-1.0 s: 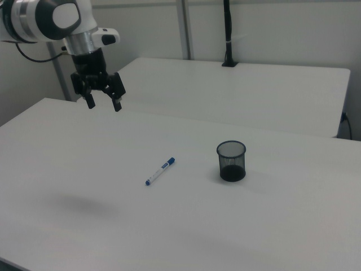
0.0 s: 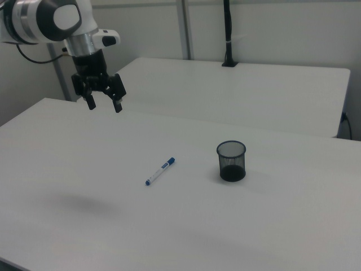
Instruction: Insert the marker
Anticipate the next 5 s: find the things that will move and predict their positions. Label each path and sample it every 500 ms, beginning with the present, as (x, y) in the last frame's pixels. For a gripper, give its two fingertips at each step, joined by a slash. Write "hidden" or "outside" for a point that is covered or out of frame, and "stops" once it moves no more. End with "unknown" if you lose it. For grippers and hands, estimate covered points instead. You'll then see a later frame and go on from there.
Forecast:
blue and white marker: (160, 172) (160, 172) (160, 172) (160, 172) (160, 172) (163, 167) (170, 158) (199, 144) (228, 130) (231, 139) (233, 149)
gripper: (120, 111)/(96, 109) (148, 123)/(126, 120) (171, 139)/(151, 134) (175, 152)/(157, 147) (175, 165)/(164, 161) (174, 164)/(171, 163) (186, 145)/(182, 144) (223, 110)/(219, 109) (245, 111)/(240, 110) (248, 120)/(244, 119) (250, 121)/(240, 117)

